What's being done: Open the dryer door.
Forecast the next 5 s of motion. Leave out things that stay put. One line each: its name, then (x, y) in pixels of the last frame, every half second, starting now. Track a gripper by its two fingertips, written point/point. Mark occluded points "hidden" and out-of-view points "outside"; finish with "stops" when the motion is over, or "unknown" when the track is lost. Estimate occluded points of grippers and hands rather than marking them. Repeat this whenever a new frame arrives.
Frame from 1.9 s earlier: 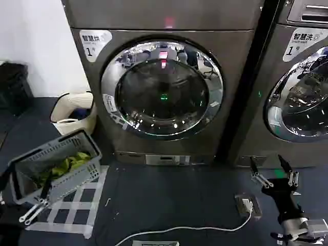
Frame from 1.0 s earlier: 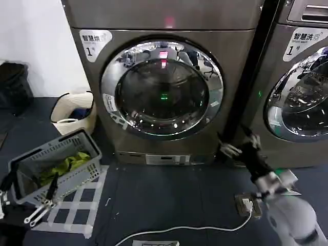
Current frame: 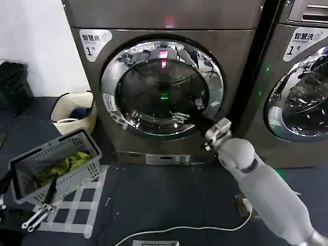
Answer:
round chrome-rimmed glass dryer door: (162, 89) (162, 89) (162, 89) (162, 89) (162, 89) (162, 89) (162, 89) (162, 89) (161, 91) (159, 94) (160, 100)
left gripper: (14, 167)/(56, 176) (15, 166)/(58, 175) (17, 165)/(60, 174) (19, 164)/(62, 174) (20, 164)/(64, 173) (22, 163)/(65, 173) (24, 164)/(67, 173) (27, 164)/(68, 173) (28, 163)/(69, 172) (30, 162)/(69, 172) (36, 149)/(72, 160)
right gripper: (170, 110)/(189, 96) (152, 107)/(171, 93) (138, 110)/(158, 96) (132, 109)/(150, 95) (125, 108)/(143, 94) (118, 107)/(135, 93) (112, 108)/(129, 95) (106, 110)/(122, 97) (103, 121)/(116, 103) (99, 132)/(111, 109) (104, 147)/(112, 122)

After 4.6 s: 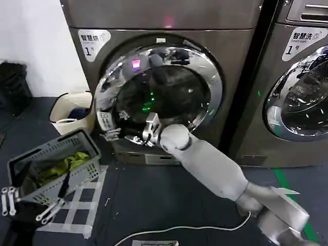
round chrome-rimmed glass dryer door: (159, 95) (161, 101) (163, 107) (166, 114) (170, 122) (172, 126) (185, 133) (220, 147) (263, 150) (281, 134) (281, 131)
left gripper: (30, 161)/(69, 172) (38, 146)/(73, 157) (45, 130)/(77, 143) (61, 116)/(88, 131) (88, 105)/(110, 123) (130, 97)/(145, 125) (158, 102)/(173, 132) (187, 106)/(203, 135) (218, 107)/(233, 139) (246, 108)/(262, 137) (208, 115)/(226, 139)
right gripper: (98, 134)/(110, 111) (105, 151)/(113, 124) (111, 167)/(116, 138) (125, 178)/(126, 147) (151, 181)/(147, 149) (191, 181)/(184, 149) (269, 157)/(291, 139) outside outside outside outside

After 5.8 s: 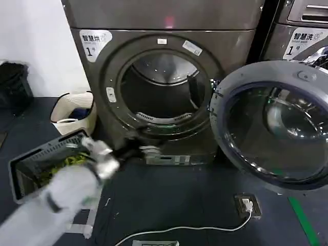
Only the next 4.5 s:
left gripper: (148, 126)/(168, 140) (96, 119)/(108, 127) (62, 129)/(70, 133) (45, 145)/(51, 150) (46, 156)/(53, 161) (71, 136)/(76, 145) (60, 135)/(65, 145) (54, 142)/(58, 151) (53, 147)/(57, 156) (52, 150)/(56, 159)

